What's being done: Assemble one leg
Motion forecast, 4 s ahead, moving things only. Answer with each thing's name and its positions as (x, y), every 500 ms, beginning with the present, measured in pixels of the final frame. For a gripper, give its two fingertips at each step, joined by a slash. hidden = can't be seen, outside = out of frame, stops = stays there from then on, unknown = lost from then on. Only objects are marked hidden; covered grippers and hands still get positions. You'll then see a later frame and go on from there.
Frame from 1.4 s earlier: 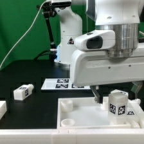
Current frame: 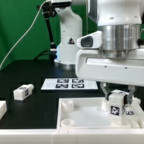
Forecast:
white table leg with tags: (117, 109) (117, 109) (118, 109) (118, 109) (118, 109) (117, 109) (117, 109) (114, 109) (108, 108)
white square tabletop: (92, 114) (92, 114) (92, 114) (92, 114) (92, 114) (92, 114) (91, 113) (90, 112) (87, 110)
gripper: (113, 101)/(125, 103) (116, 99)/(125, 103) (108, 98)/(134, 104) (107, 101)/(137, 101) (107, 103)/(134, 100) (103, 104)/(126, 99) (109, 102)/(120, 101) (109, 102)/(122, 102) (104, 101)/(115, 103)

